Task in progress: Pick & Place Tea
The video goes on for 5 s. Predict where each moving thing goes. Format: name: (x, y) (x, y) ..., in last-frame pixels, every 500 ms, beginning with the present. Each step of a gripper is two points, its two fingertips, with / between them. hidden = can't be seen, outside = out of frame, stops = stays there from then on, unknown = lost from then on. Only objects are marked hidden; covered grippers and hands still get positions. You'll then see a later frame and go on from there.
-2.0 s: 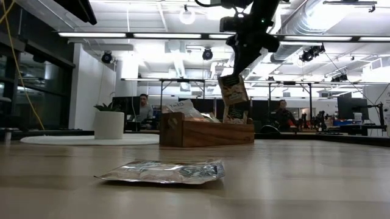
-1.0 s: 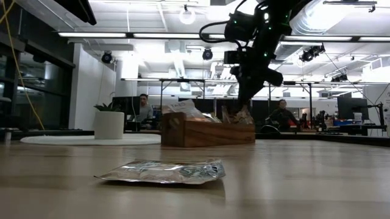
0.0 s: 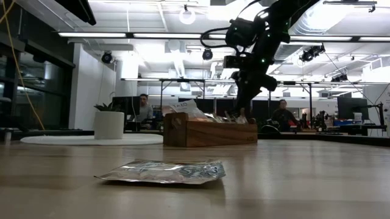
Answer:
shiny foil tea packet: (166, 172) (166, 172) (166, 172) (166, 172) (166, 172) (166, 172) (166, 172) (179, 172) (185, 172) (190, 165) (198, 158)
robot's left gripper: (95, 24)/(89, 21) (95, 24)/(89, 21) (95, 24)/(89, 21) (95, 24)/(89, 22) (108, 24)/(99, 14) (101, 63)/(92, 54) (96, 122)/(96, 122) (121, 184)/(121, 184) (128, 185)/(128, 185) (138, 181)/(138, 181) (137, 181)/(137, 181)
robot's right gripper: (237, 110)/(237, 110) (238, 111)/(236, 110) (238, 100)/(235, 97) (235, 64)/(236, 74) (248, 43)/(258, 69) (279, 39)/(287, 70) (308, 74)/(314, 107) (294, 78)/(308, 113) (258, 113)/(287, 162) (181, 123)/(221, 177) (197, 157)/(212, 174)

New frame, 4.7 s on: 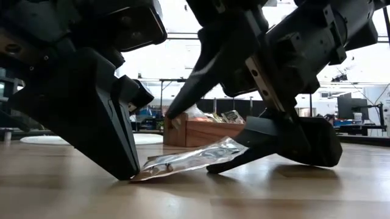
shiny foil tea packet: (192, 159) (202, 158) (271, 129) (277, 86) (249, 82) (241, 107) (241, 111) (241, 115) stops
robot's left gripper: (138, 181)/(138, 181) (137, 182)/(137, 182) (120, 188)/(120, 188) (125, 182)/(125, 182) (127, 179)/(127, 179) stops
robot's right gripper: (174, 130)/(212, 177) (209, 164)/(211, 165) (300, 139)/(300, 139) (294, 87)/(294, 87) (244, 80)/(244, 80) (246, 106)/(246, 106) (244, 114)/(244, 114) (246, 116)/(246, 116) (247, 118)/(247, 118) stops

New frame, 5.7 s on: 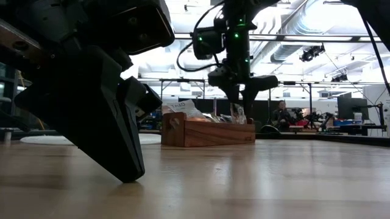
robot's left gripper: (126, 179)/(126, 179) (128, 179)/(128, 179) (138, 139)/(138, 139) (151, 68)/(151, 68) (137, 29)/(137, 29) (139, 21)/(139, 21) (132, 25)/(132, 25) (113, 17)/(113, 17) (104, 35)/(104, 35) (104, 60)/(104, 60) (105, 63)/(105, 63)
robot's right gripper: (248, 115)/(238, 112) (238, 99)/(229, 96) (232, 72)/(231, 72) (249, 29)/(249, 29) outside (282, 14)/(282, 14) (297, 22)/(297, 22) (298, 20)/(298, 20) (298, 20)/(298, 20) (298, 20)/(298, 20) (287, 26)/(287, 26)

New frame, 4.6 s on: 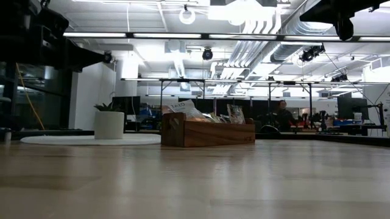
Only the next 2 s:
robot's right gripper: (298, 20)/(298, 20) (286, 27)/(286, 28) (288, 34)/(288, 34) (289, 34)/(289, 34) unknown

